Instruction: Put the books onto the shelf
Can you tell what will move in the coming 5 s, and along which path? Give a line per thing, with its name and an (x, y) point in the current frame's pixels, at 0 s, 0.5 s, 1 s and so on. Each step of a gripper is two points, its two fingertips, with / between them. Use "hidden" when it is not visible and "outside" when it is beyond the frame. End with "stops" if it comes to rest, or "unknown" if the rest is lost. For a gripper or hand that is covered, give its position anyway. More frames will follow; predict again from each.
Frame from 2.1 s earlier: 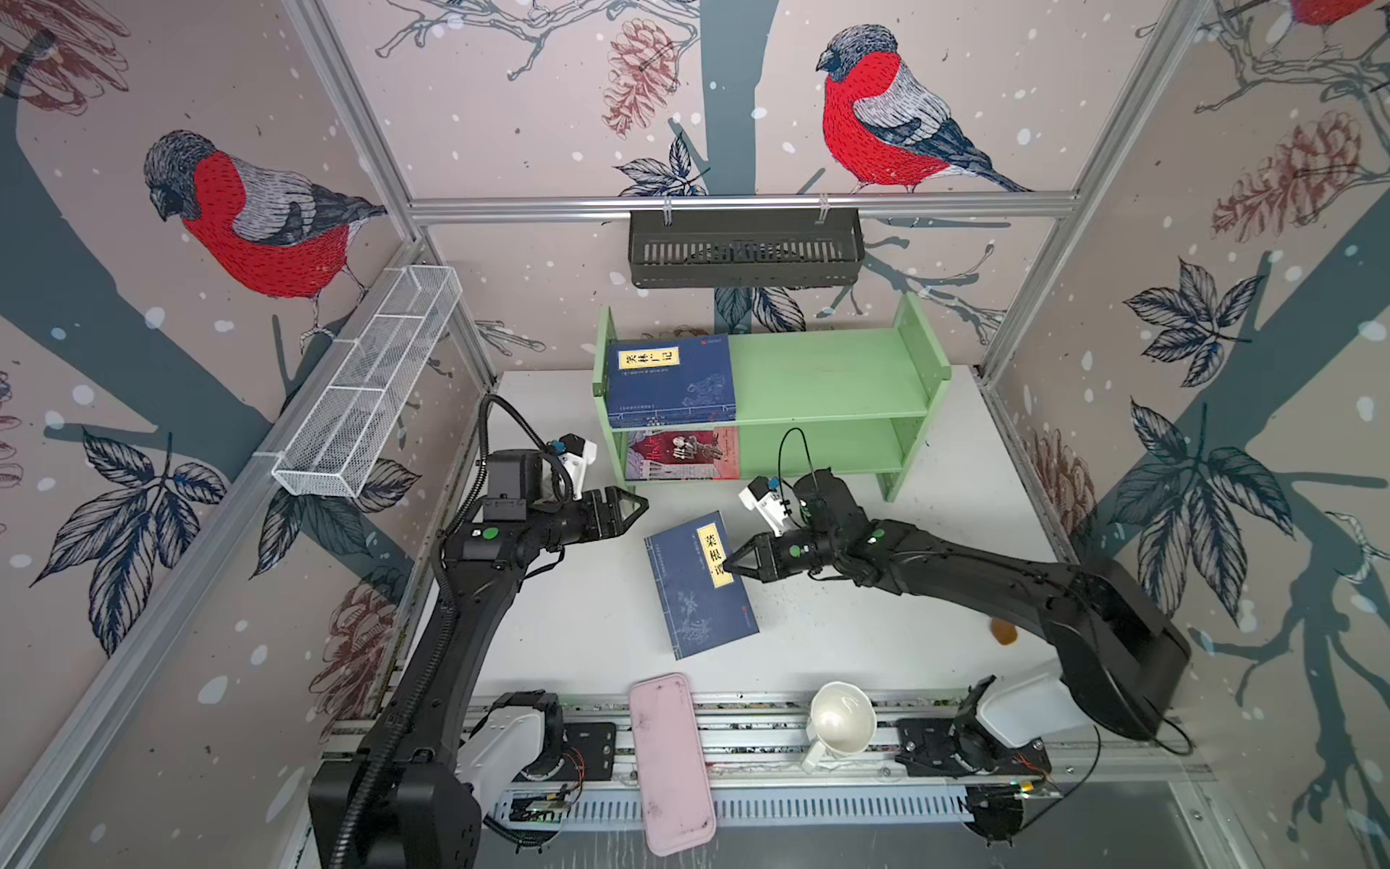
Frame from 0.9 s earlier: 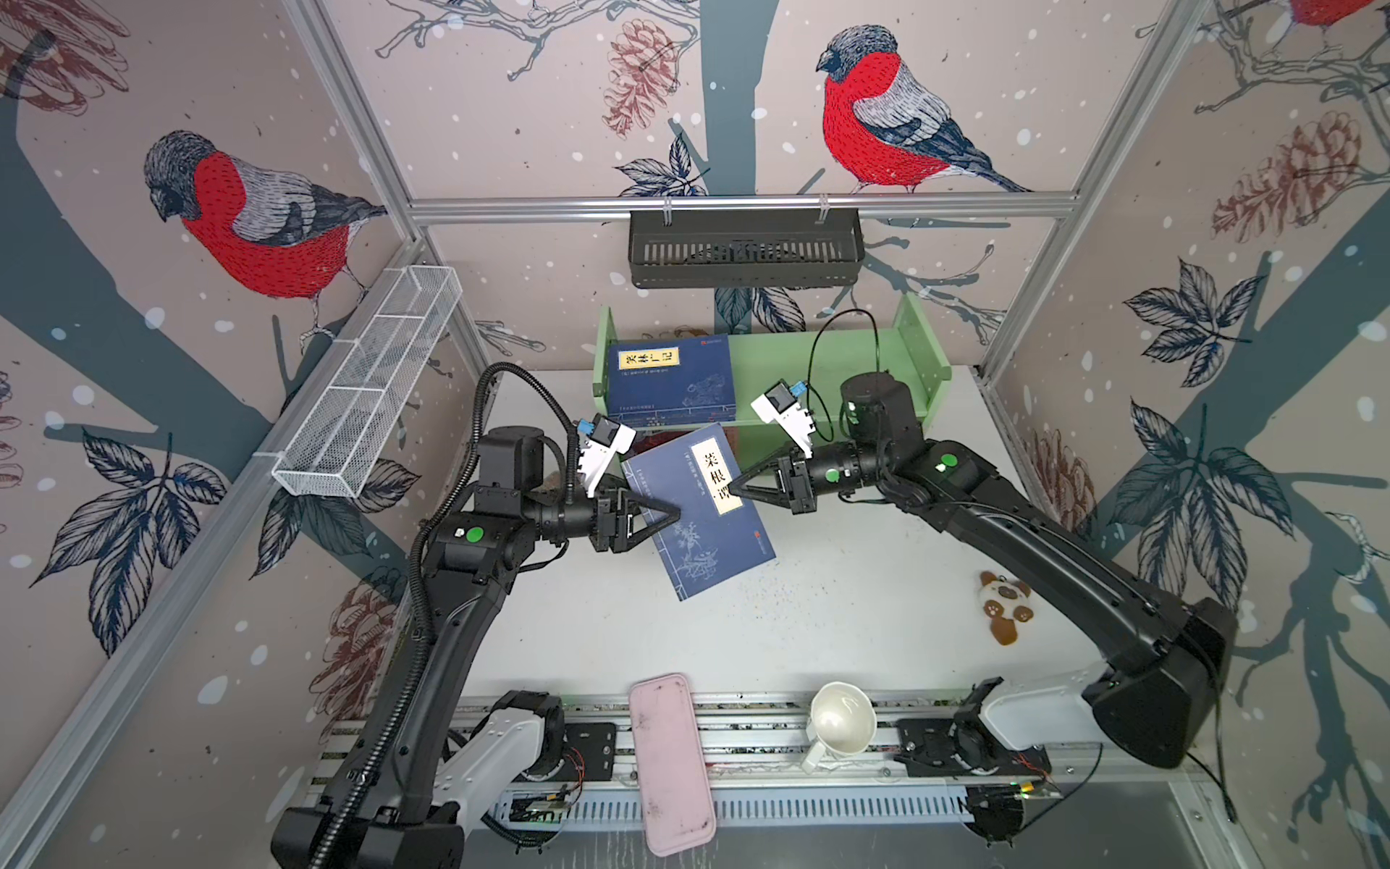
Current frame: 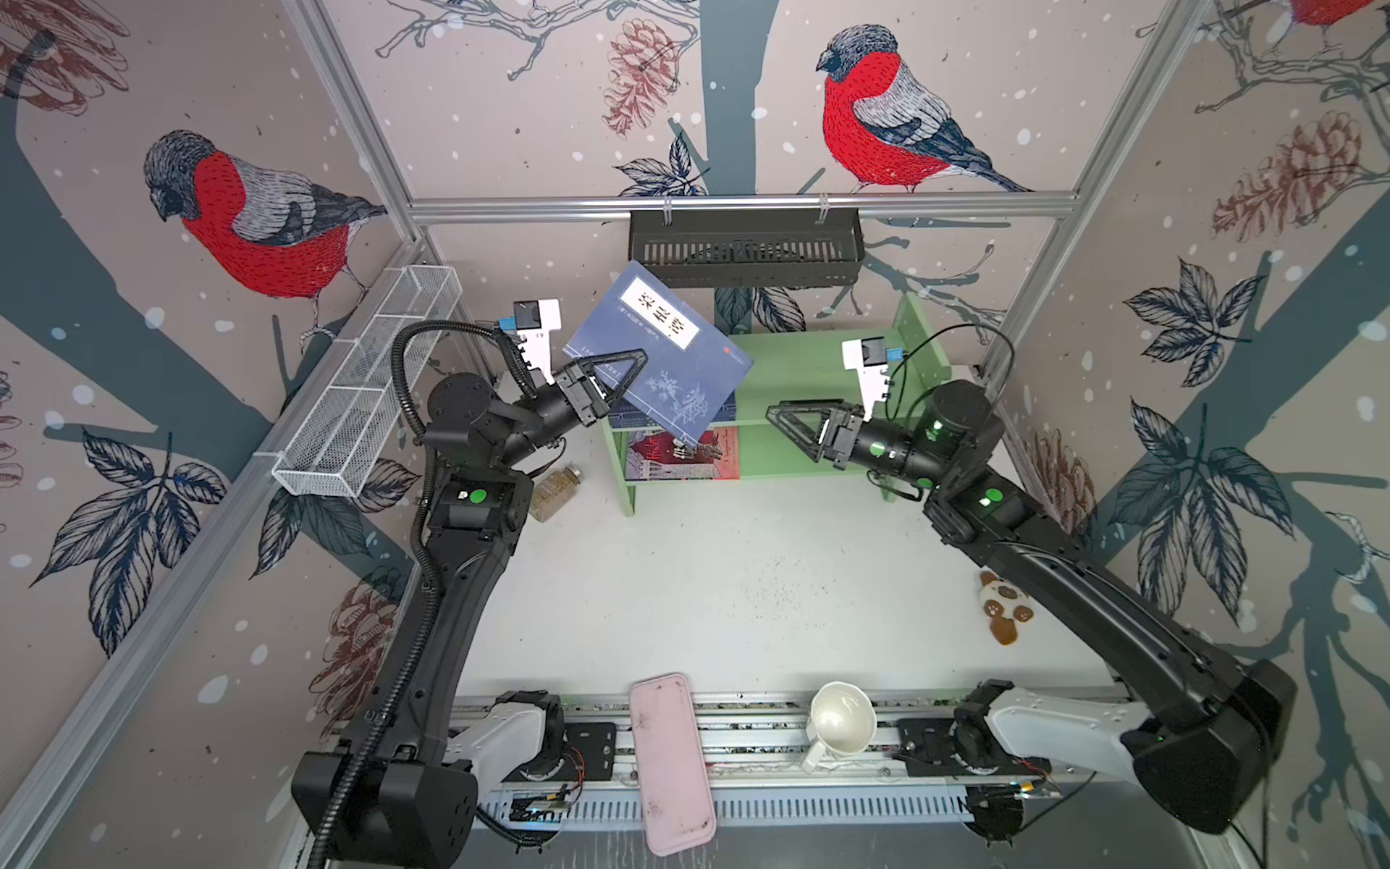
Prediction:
blue book with yellow label: (658, 354) (673, 346) (689, 339) (689, 361) (682, 370) (680, 359) (677, 361) stops
robot's left gripper: (642, 354)/(643, 354) (642, 350)/(642, 349) (644, 360)/(647, 353) (644, 374)/(648, 368) (644, 370)/(644, 368) (611, 358)/(627, 344) (587, 324)/(619, 326) (600, 329)/(624, 327) (593, 325)/(623, 327) (589, 330)/(623, 334) (590, 337)/(624, 341)
robot's right gripper: (769, 411)/(779, 406) (697, 396)/(705, 395) (719, 372)/(719, 372) (733, 386)/(733, 386) (731, 393)/(732, 393) (735, 366)/(735, 366) (724, 382)/(725, 382) (716, 373)/(721, 378) (724, 359)/(738, 364) (732, 347)/(747, 350) (729, 351)/(736, 352)

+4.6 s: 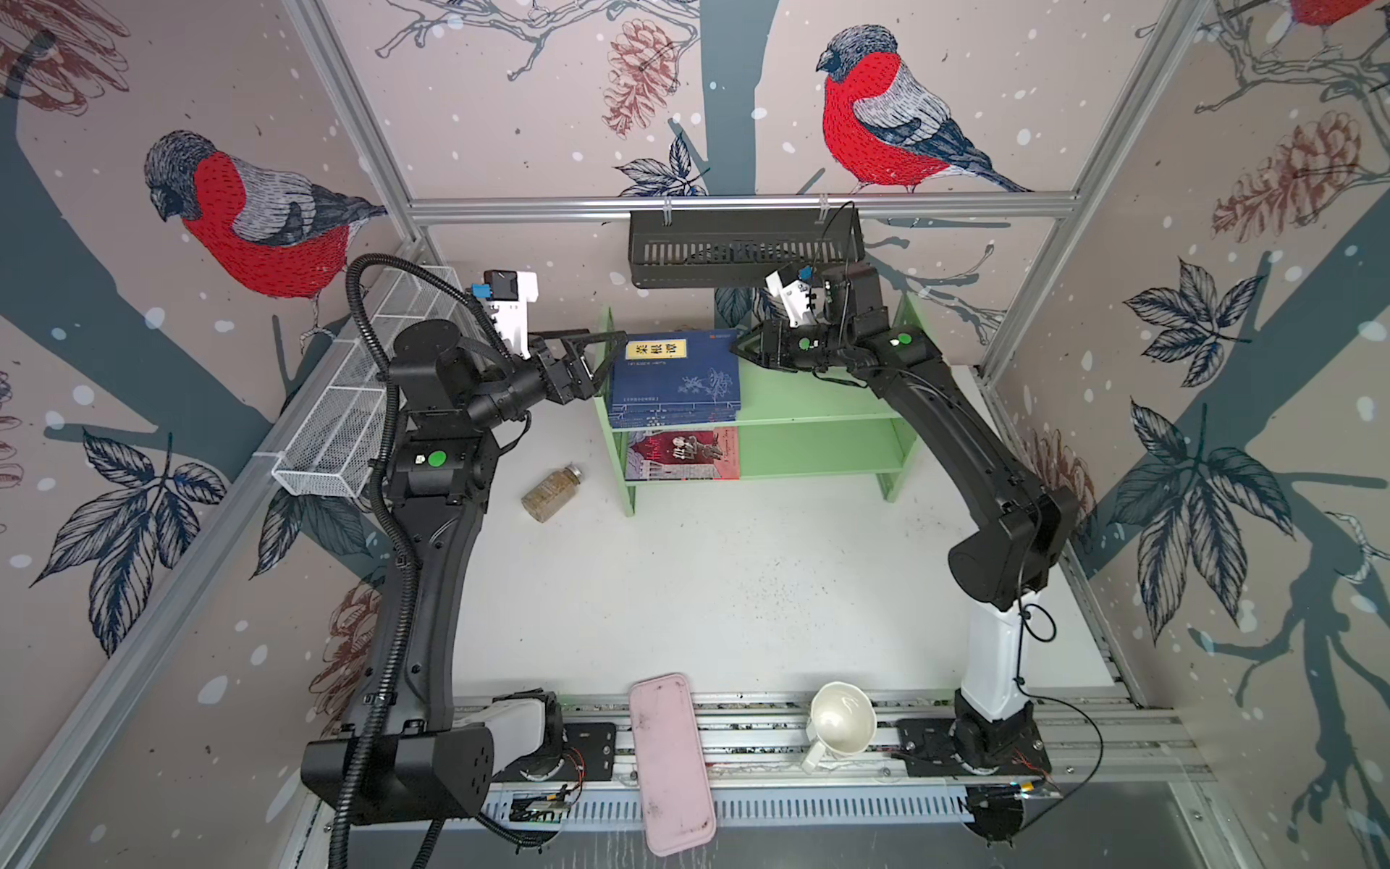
robot's left gripper: (589, 332)/(624, 336) (591, 338)/(624, 341) (579, 343)/(620, 347) (575, 346)/(619, 352) (552, 338)/(608, 351) (541, 411)/(598, 423) (505, 471)/(561, 461) (512, 489)/(562, 476) (525, 504)/(572, 494) (539, 520)/(587, 518) (538, 499)/(589, 500)
robot's right gripper: (730, 347)/(743, 350) (729, 352)/(734, 353) (724, 350)/(733, 352) (720, 347)/(730, 349) (745, 327)/(759, 330) (779, 390)/(817, 378) (897, 414)/(959, 417) (947, 454)/(1003, 477) (949, 487)/(1004, 508) (937, 488)/(991, 504) (928, 479)/(981, 491)

